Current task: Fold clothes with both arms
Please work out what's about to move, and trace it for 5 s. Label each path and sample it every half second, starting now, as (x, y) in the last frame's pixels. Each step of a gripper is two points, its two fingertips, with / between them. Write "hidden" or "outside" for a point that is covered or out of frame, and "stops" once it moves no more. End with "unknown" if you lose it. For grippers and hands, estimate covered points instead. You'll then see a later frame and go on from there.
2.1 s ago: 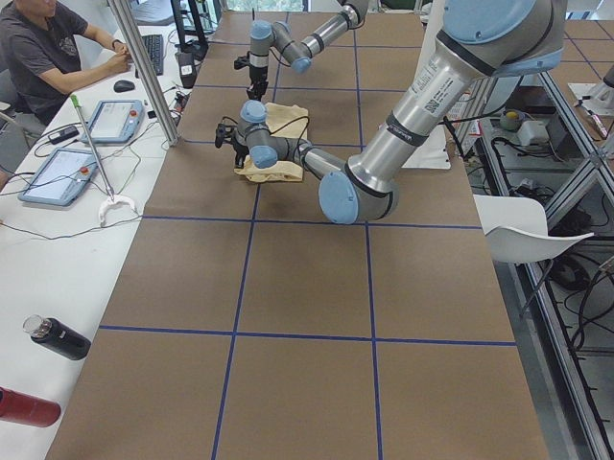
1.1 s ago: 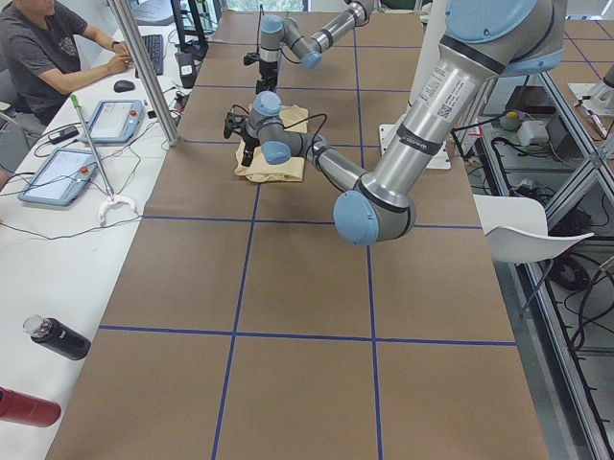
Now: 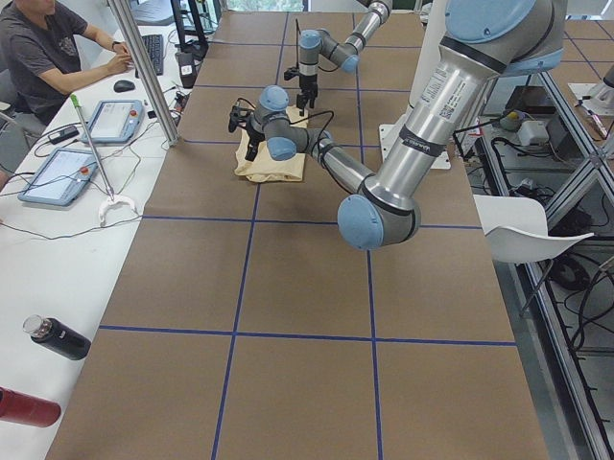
pale yellow folded shirt: (274, 143) (274, 143) (274, 143) (275, 143) (275, 143) (283, 143) (297, 143) (313, 145) (315, 145) stops
robot's left gripper: (248, 159)/(252, 138) (248, 159)/(253, 139) (249, 161)/(253, 141) (249, 162)/(253, 142) (249, 163)/(253, 142) (249, 165)/(253, 145) (249, 166)/(253, 146) (251, 170)/(255, 149) (255, 169)/(258, 149) (275, 174)/(278, 154) (295, 176)/(296, 155)
robot's right gripper: (303, 116)/(312, 109) (301, 117)/(310, 109) (302, 118)/(310, 111) (303, 119)/(309, 114) (306, 117)/(307, 116) (317, 117)/(317, 117) (345, 122)/(345, 122) (365, 129)/(366, 129) (357, 129)/(364, 123) (320, 111)/(331, 105) (308, 102)/(319, 97)

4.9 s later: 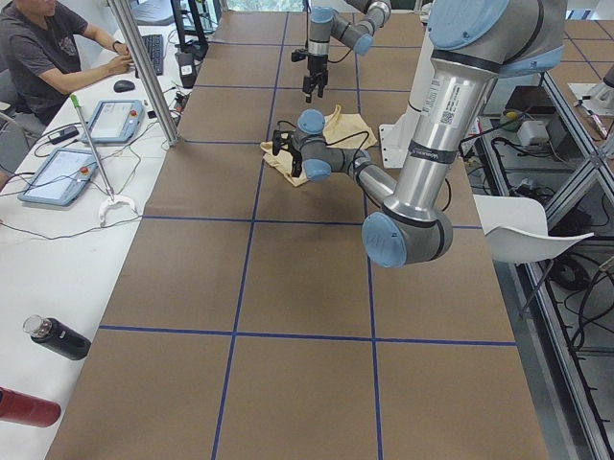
pale yellow folded shirt: (319, 146) (319, 146) (319, 146) (319, 146) (319, 146) (319, 145) (318, 145) (314, 146) (311, 146) (305, 148) (299, 150)
robot's left gripper: (293, 174)/(294, 153) (296, 180)/(297, 160) (297, 186)/(297, 166) (300, 188)/(301, 168) (300, 186)/(301, 168) (300, 183)/(301, 170) (299, 178)/(299, 175) (293, 176)/(293, 176) (277, 172)/(277, 171) (260, 161)/(260, 161) (248, 161)/(248, 161)

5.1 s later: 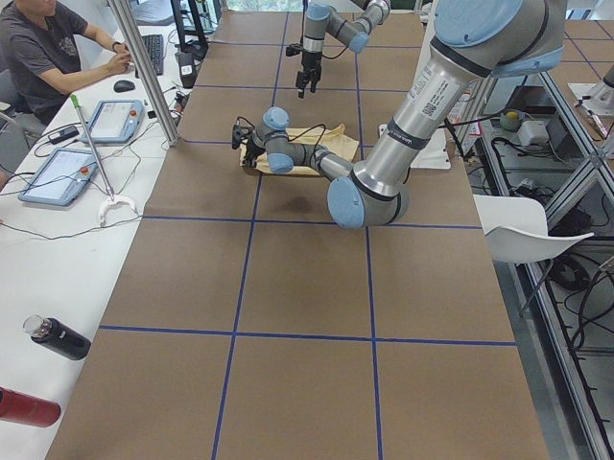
robot's left gripper: (246, 162)/(246, 161) (237, 167)/(239, 151) (247, 172)/(252, 150) (250, 177)/(255, 156) (251, 179)/(256, 158) (251, 181)/(256, 160) stops
robot's right gripper: (302, 98)/(312, 93) (305, 104)/(312, 98) (317, 119)/(317, 109) (318, 134)/(316, 121) (317, 138)/(315, 127) (318, 138)/(315, 128) stops

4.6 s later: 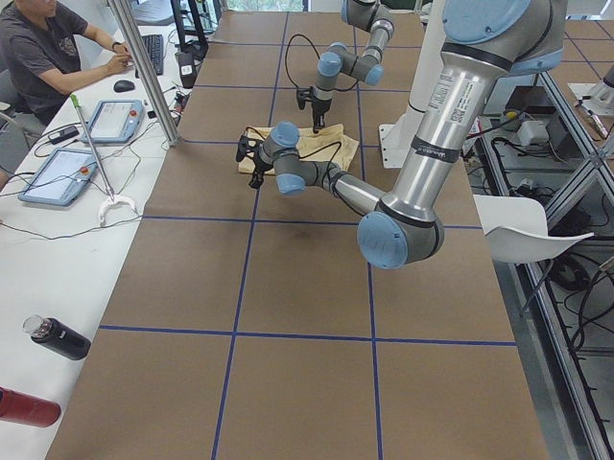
robot's left gripper: (251, 184)/(256, 163) (251, 185)/(256, 164) (251, 185)/(256, 163) (251, 183)/(255, 162) (251, 182)/(255, 161) (251, 183)/(255, 162) (251, 183)/(255, 161) (265, 178)/(267, 155) (303, 173)/(301, 149) (331, 169)/(326, 147) (336, 173)/(331, 152)
robot's right gripper: (316, 133)/(315, 131) (317, 134)/(317, 132) (317, 133)/(317, 133) (317, 129)/(317, 129) (320, 119)/(320, 119) (321, 122)/(319, 115) (313, 120)/(311, 107) (315, 115)/(316, 105) (321, 109)/(325, 101) (326, 109)/(330, 101) (327, 109)/(331, 102)

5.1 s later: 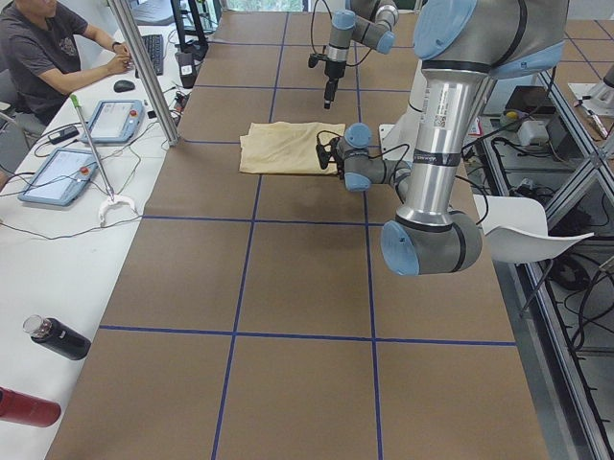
robot's left gripper: (338, 174)/(332, 154) (341, 176)/(335, 156) (341, 176)/(336, 158) (340, 170)/(338, 162) (341, 164)/(341, 163) stops
robot's right gripper: (327, 109)/(331, 102) (327, 109)/(331, 102) (327, 109)/(331, 102) (327, 109)/(331, 102) (335, 118)/(340, 110) (335, 132)/(344, 123) (334, 139)/(343, 129) (335, 141)/(345, 130) (338, 141)/(347, 131) stops

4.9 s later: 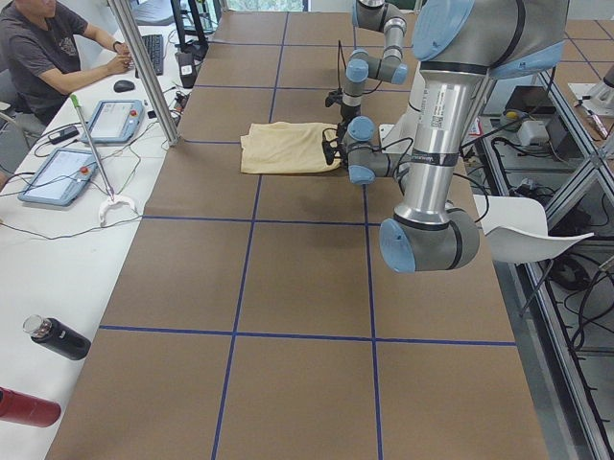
pale yellow folded shirt: (297, 149) (297, 149) (297, 149) (297, 149) (297, 149) (299, 149) (307, 149) (313, 149) (308, 149) (303, 150) (299, 151)
robot's left gripper: (342, 163)/(342, 162) (342, 163)/(342, 162) (342, 163)/(342, 162) (343, 163)/(343, 162) (343, 164)/(343, 163) (343, 161)/(343, 160) (354, 155)/(353, 154) (370, 153)/(370, 152) (359, 144)/(358, 143) (330, 138)/(330, 137) (301, 145)/(300, 144)
robot's right gripper: (341, 142)/(350, 132) (341, 142)/(350, 133) (341, 142)/(348, 134) (341, 139)/(346, 134) (344, 136)/(344, 135) (344, 133)/(345, 133) (351, 125)/(351, 125) (359, 123)/(359, 122) (340, 115)/(340, 115) (315, 104)/(315, 104) (291, 110)/(291, 110)

